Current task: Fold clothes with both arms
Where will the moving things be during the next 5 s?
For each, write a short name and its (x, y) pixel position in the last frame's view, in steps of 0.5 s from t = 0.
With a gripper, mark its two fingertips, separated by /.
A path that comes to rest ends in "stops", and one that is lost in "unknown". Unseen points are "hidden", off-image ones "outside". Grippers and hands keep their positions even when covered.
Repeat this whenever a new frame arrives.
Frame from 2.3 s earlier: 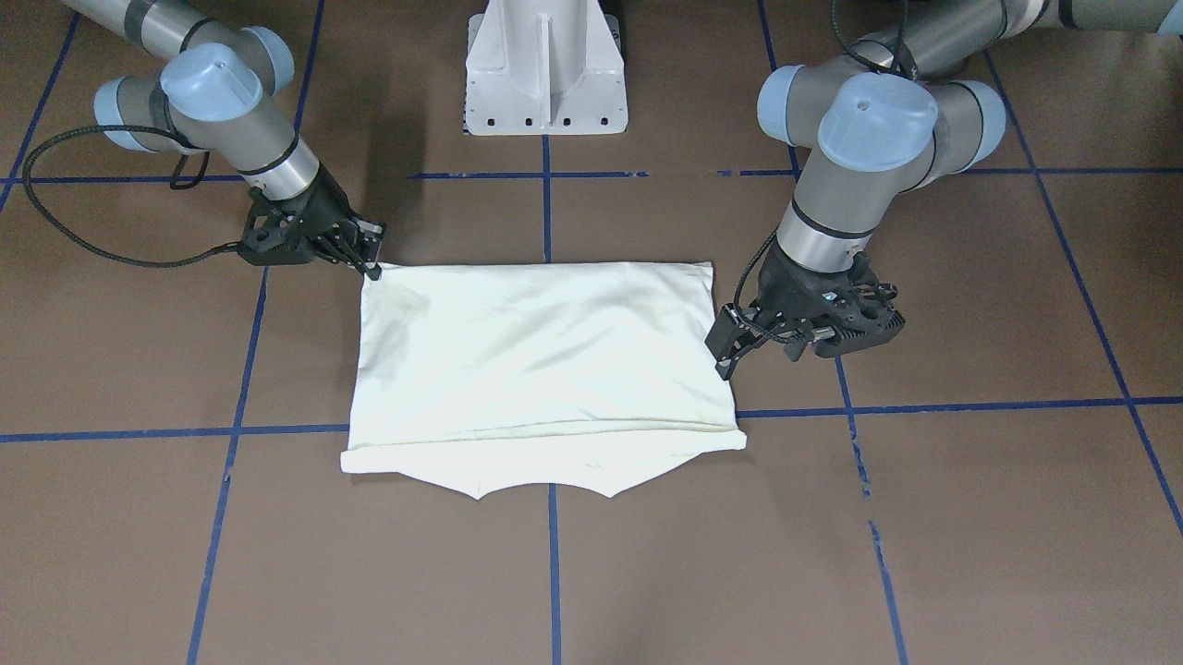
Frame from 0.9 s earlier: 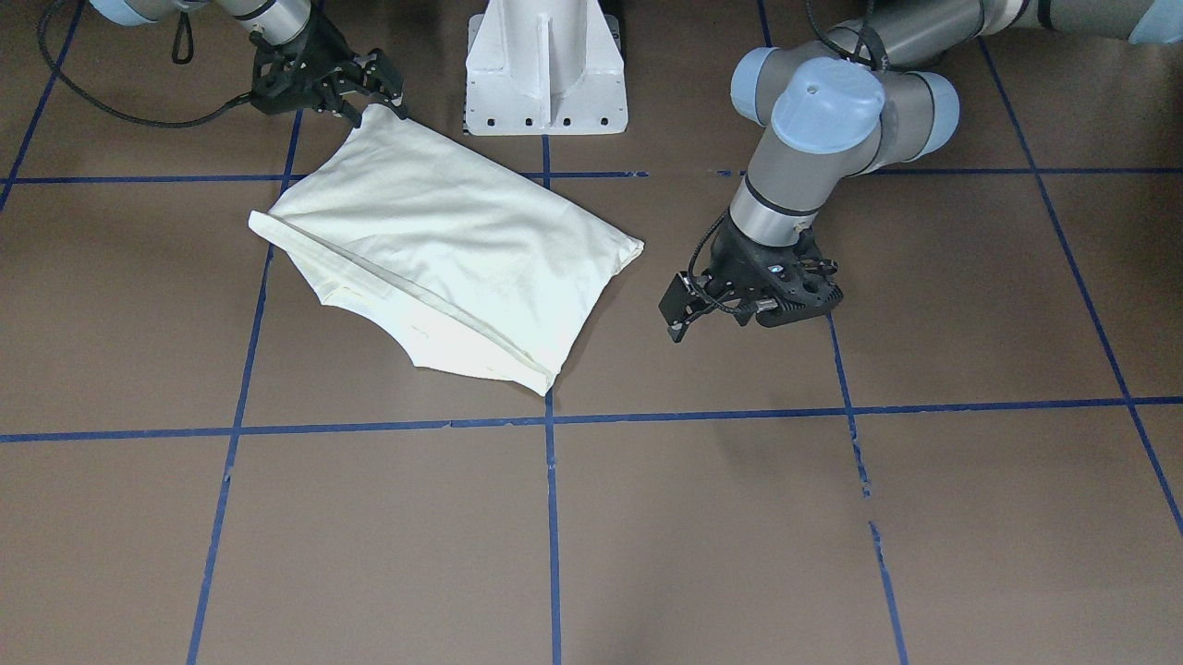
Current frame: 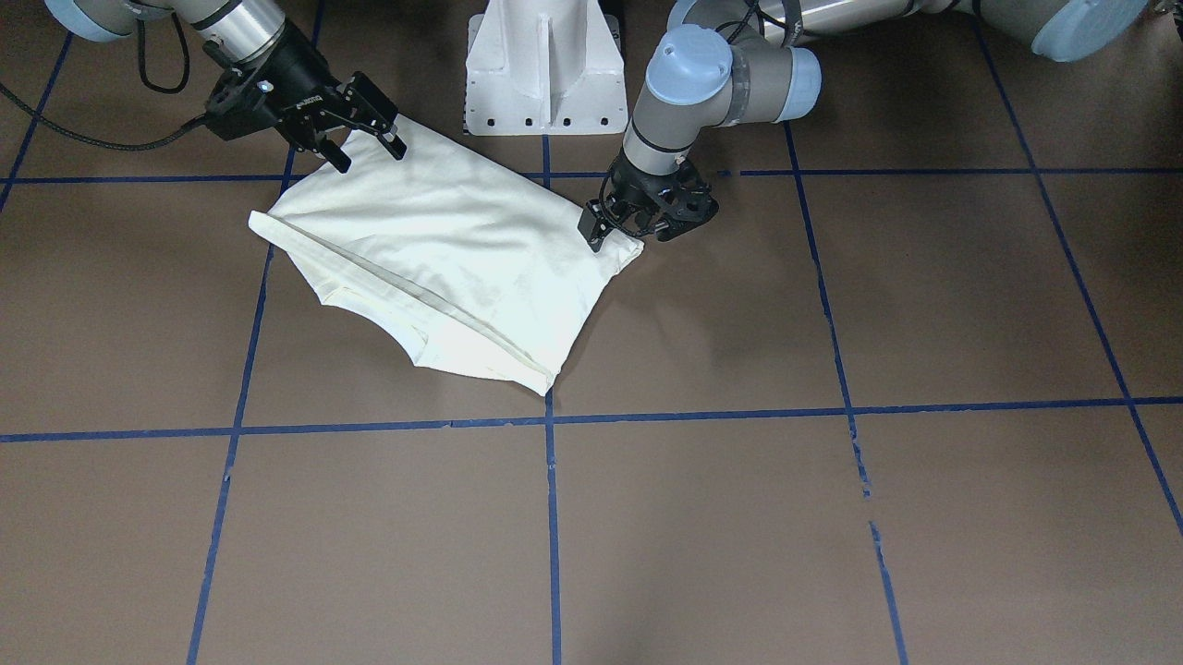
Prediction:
white shirt: (444, 251) (444, 251) (444, 251) (471, 279) (509, 317) (547, 355) (552, 363) stops
robot's left gripper: (636, 230)/(592, 250) (645, 237)/(606, 256) (638, 245)/(618, 255) (636, 261)/(634, 262) (684, 359)/(681, 360) (679, 474)/(677, 475) (670, 517)/(660, 521) (722, 500)/(657, 515) (766, 406)/(695, 414) (779, 335)/(708, 337) (779, 327)/(708, 329)
robot's right gripper: (404, 159)/(352, 171) (407, 161)/(355, 173) (406, 165)/(354, 177) (404, 165)/(353, 177) (402, 167)/(351, 179) (397, 173)/(346, 184) (396, 178)/(345, 188) (391, 194)/(337, 202) (447, 225)/(385, 227) (505, 238)/(445, 240) (498, 234)/(439, 236)

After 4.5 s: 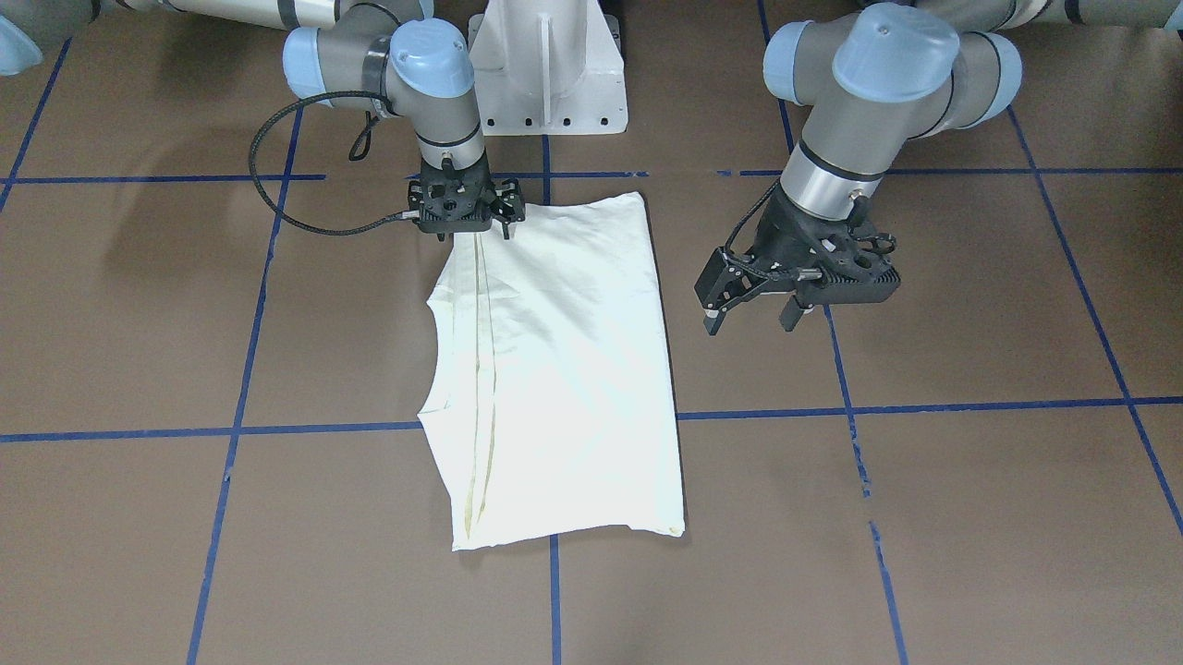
robot's left gripper: (780, 333)/(709, 336) (779, 327)/(708, 329) (777, 328)/(706, 330) (768, 326)/(699, 328) (754, 319)/(686, 320) (753, 319)/(685, 319) (754, 319)/(686, 320) (753, 319)/(685, 320) (749, 317)/(681, 318) (742, 313)/(674, 312) (729, 303)/(662, 304)
robot's right gripper: (506, 238)/(446, 240) (497, 235)/(438, 236) (485, 232)/(426, 232) (472, 232)/(411, 232) (427, 249)/(365, 249) (439, 248)/(374, 251) (482, 258)/(420, 262) (478, 255)/(417, 258) (464, 260)/(403, 262) (431, 276)/(368, 275) (436, 275)/(369, 276)

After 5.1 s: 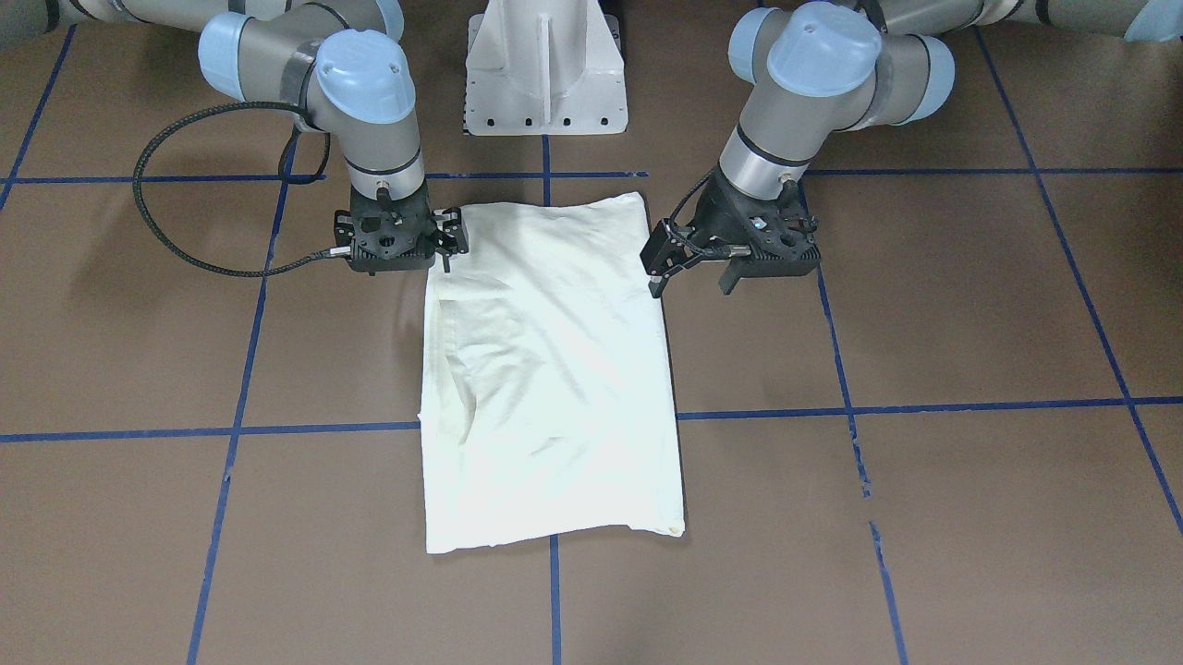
robot's left gripper: (720, 296)/(654, 298) (648, 226)/(596, 241) (645, 206)/(609, 226) (644, 200)/(614, 216) (640, 200)/(615, 214) (632, 206)/(624, 211) (630, 198)/(629, 199) (626, 179)/(625, 180) stops
robot's right gripper: (444, 271)/(376, 273) (482, 249)/(416, 255) (497, 231)/(431, 236) (499, 229)/(434, 234) (498, 230)/(433, 234) (498, 229)/(433, 234) (502, 226)/(438, 229) (518, 210)/(464, 196) (509, 207)/(464, 184) (497, 220)/(453, 195) (495, 224)/(451, 199)

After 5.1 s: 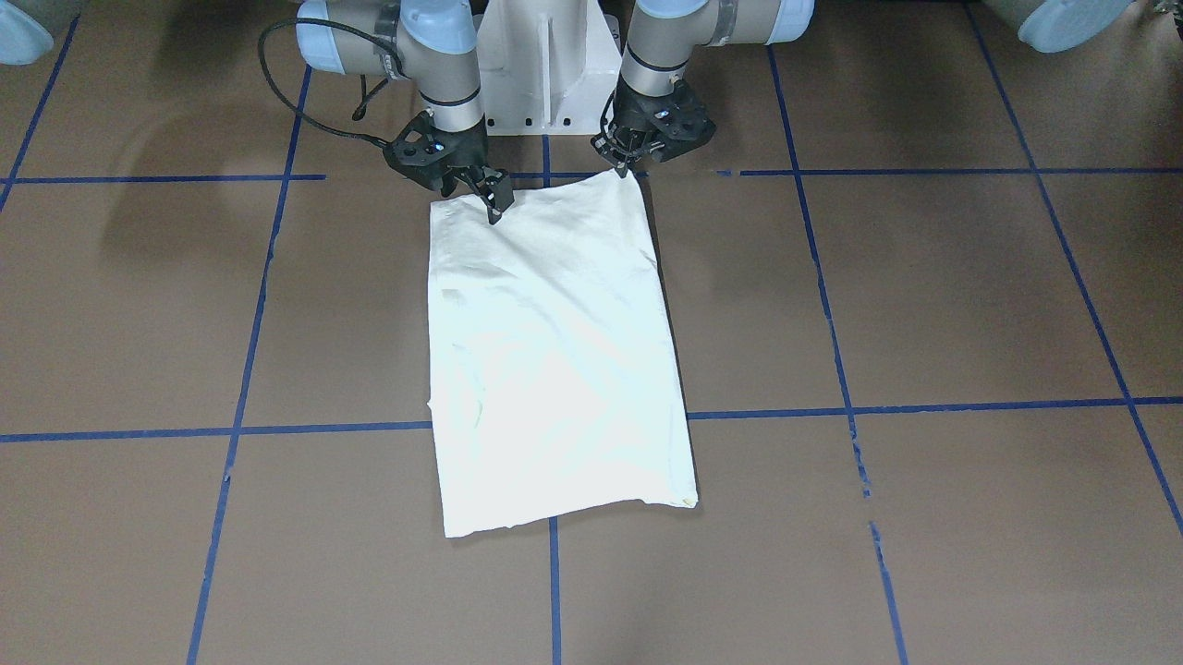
white shirt: (556, 353) (556, 353) (557, 352) (559, 347) (561, 326) (563, 304) (564, 298) (567, 322) (571, 356) (575, 383) (575, 387)
robot's left gripper: (621, 175)/(619, 176) (621, 176)/(620, 176) (621, 176)/(620, 176) (620, 175)/(619, 176) (622, 169)/(621, 169) (626, 130)/(624, 130) (626, 131)/(624, 131) (642, 203)/(641, 204) (662, 335)/(660, 335) (678, 385)/(676, 385) (701, 427)/(687, 432)
robot's right gripper: (495, 223)/(452, 198) (498, 219)/(456, 195) (494, 218)/(463, 200) (484, 214)/(483, 214) (492, 205)/(491, 204) (489, 157)/(488, 157) (489, 171)/(488, 171) (489, 250)/(488, 249) (502, 375)/(500, 374) (502, 427)/(501, 426) (496, 460)/(457, 439)

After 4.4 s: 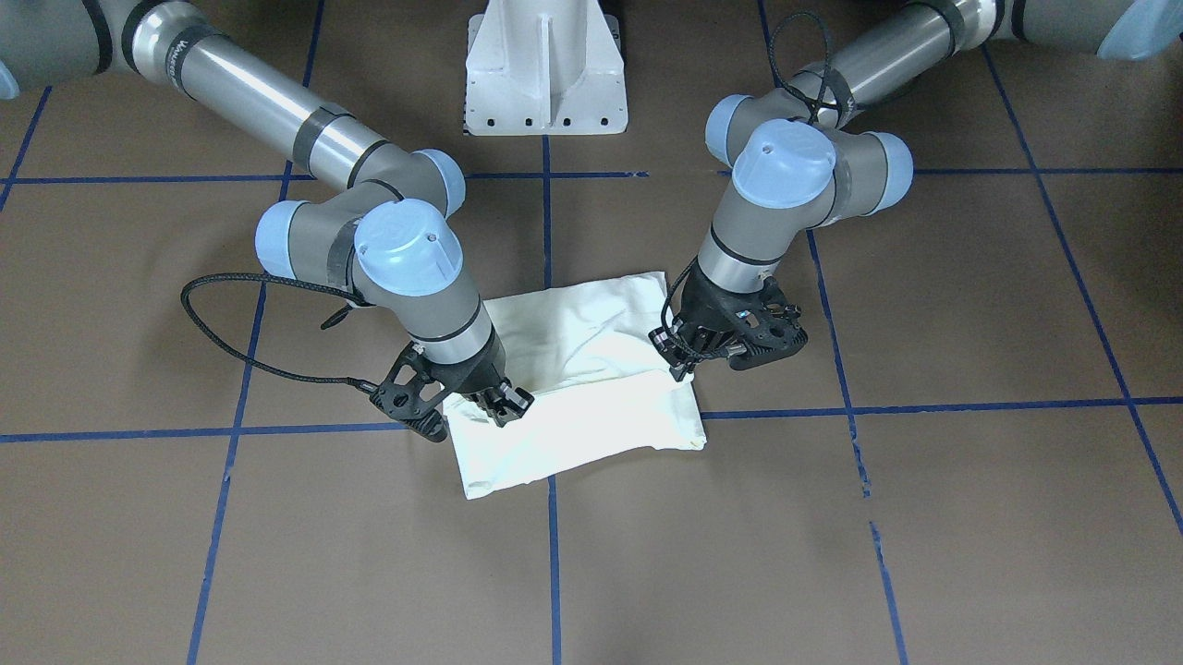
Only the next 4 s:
robot's left gripper: (676, 379)/(674, 379) (691, 419)/(683, 421) (765, 443)/(717, 460) (963, 422)/(897, 425) outside outside outside outside outside
robot's right gripper: (504, 422)/(503, 421) (497, 454)/(468, 438) (477, 475)/(416, 445) (258, 470)/(179, 454) outside outside outside stops

